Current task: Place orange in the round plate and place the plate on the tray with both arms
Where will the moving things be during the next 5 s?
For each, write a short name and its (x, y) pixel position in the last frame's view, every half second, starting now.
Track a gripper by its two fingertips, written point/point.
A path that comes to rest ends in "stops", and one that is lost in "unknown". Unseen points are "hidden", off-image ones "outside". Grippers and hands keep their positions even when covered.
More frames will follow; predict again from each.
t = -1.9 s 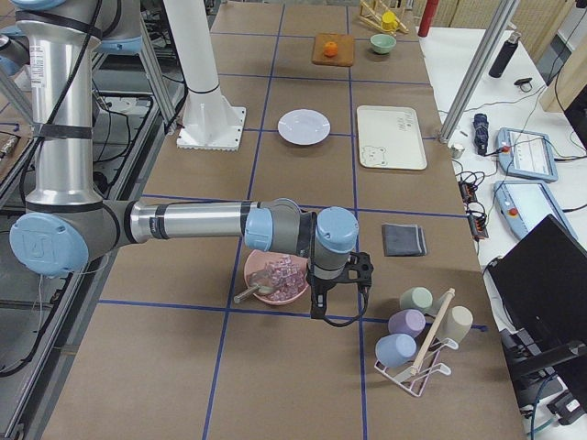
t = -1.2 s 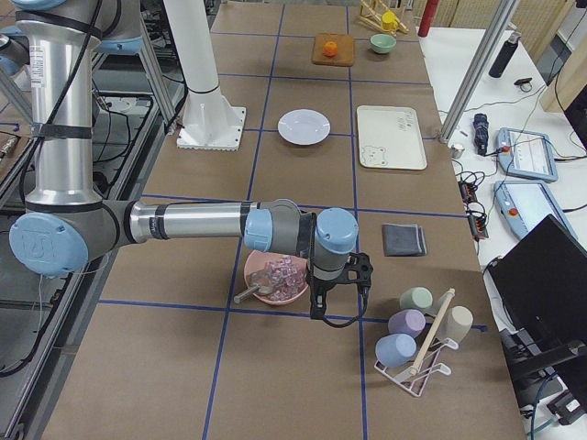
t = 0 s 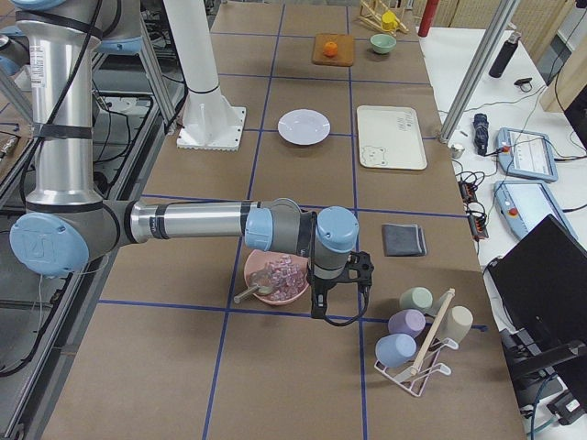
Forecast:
robot's left gripper: outside outside outside/(330, 1) outside/(333, 5) (340, 5)/(338, 13) (337, 21)/(337, 30) (333, 35)/(333, 44) (330, 40)/(330, 49) (332, 46)/(332, 54) stops
robot's right gripper: (316, 279)/(316, 312) (316, 278)/(316, 311) (318, 278)/(318, 311) (323, 274)/(324, 307) (323, 276)/(324, 308) (323, 276)/(324, 309) (324, 273)/(324, 305) stops

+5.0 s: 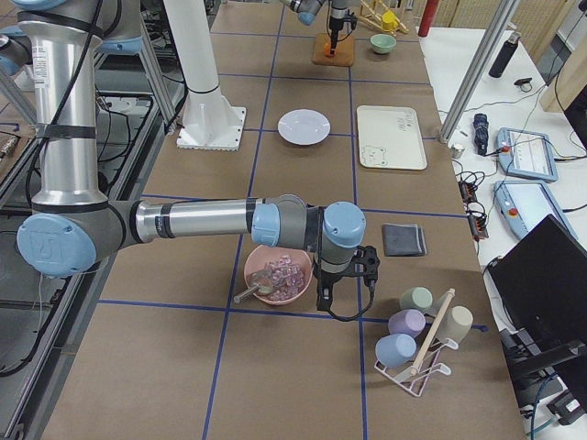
orange: (330, 49) (330, 50) (334, 51) (338, 51) (331, 69) (319, 94) (306, 119) (303, 123) (301, 126) stops
robot's left gripper: (331, 49)/(331, 57) (328, 49)/(327, 57) (327, 48)/(326, 54) (335, 48)/(335, 54) (328, 75)/(331, 81) (305, 108)/(309, 116) (302, 120)/(305, 129) (303, 120)/(306, 130) (314, 105)/(315, 114) (336, 74)/(338, 83) (357, 39)/(358, 49)
robot's right gripper: (322, 271)/(321, 304) (321, 272)/(320, 304) (322, 272)/(321, 304) (323, 267)/(323, 299) (324, 270)/(325, 302) (324, 271)/(324, 303) (324, 270)/(324, 302) (324, 268)/(325, 300) (330, 248)/(332, 279) (337, 197)/(337, 223) (326, 166)/(323, 190)

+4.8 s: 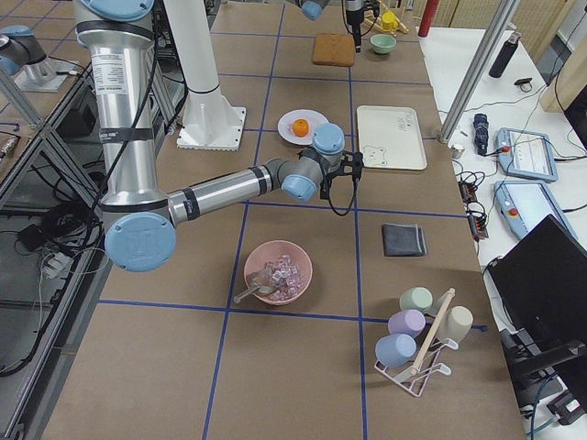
robot's left gripper: (352, 51)/(354, 61) (359, 30)/(359, 41) (360, 25)/(361, 36) stops
robot's right gripper: (331, 173)/(328, 198) (318, 150)/(314, 173) (305, 143)/(302, 165) (302, 133)/(300, 155) (303, 128)/(300, 149) (304, 127)/(301, 148) stops

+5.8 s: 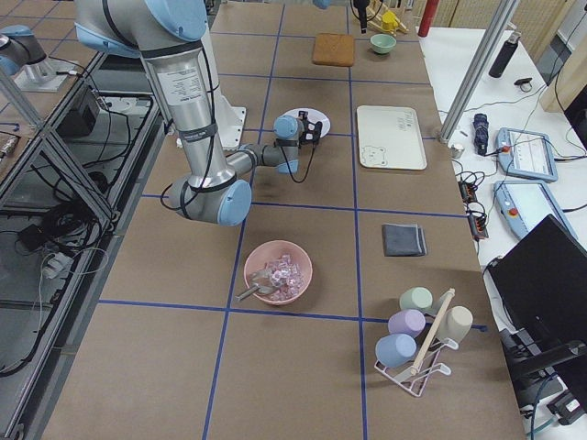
orange: hidden hidden (310, 109) (323, 104) (338, 98) (355, 97) (374, 107) (392, 118) (405, 126) stops
white round plate: (305, 125) (306, 120) (308, 115) (319, 107) (333, 99) (348, 97) (367, 107) (385, 118) (399, 126) stops
robot's right gripper: (307, 120)/(303, 140) (308, 115)/(304, 132) (309, 119)/(307, 124) (311, 116)/(310, 118) (319, 107)/(319, 109) (350, 100)/(349, 102) (382, 108)/(381, 109) (391, 122)/(390, 123) (392, 129)/(391, 130) (384, 136)/(378, 148) (366, 157)/(362, 175)

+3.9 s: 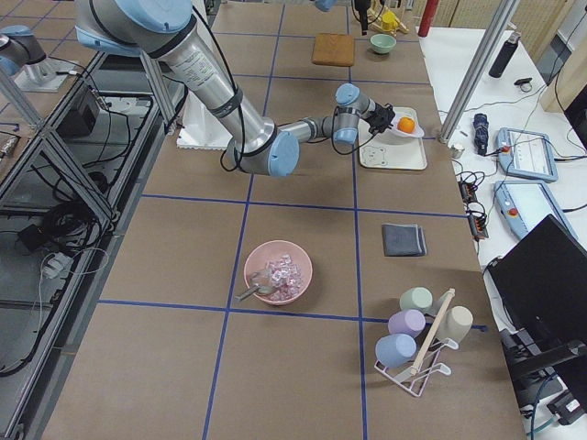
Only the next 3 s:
robot's left gripper: (361, 25)/(363, 37) (363, 23)/(365, 36) (363, 23)/(365, 36) (362, 22)/(363, 35) (357, 8)/(356, 19) outside/(338, 2) outside/(335, 2)
robot's right gripper: (392, 127)/(391, 129) (388, 133)/(383, 142) (369, 149)/(364, 166) (360, 177)/(360, 196) (350, 221)/(355, 246) (336, 267)/(342, 299) (327, 282)/(331, 315)

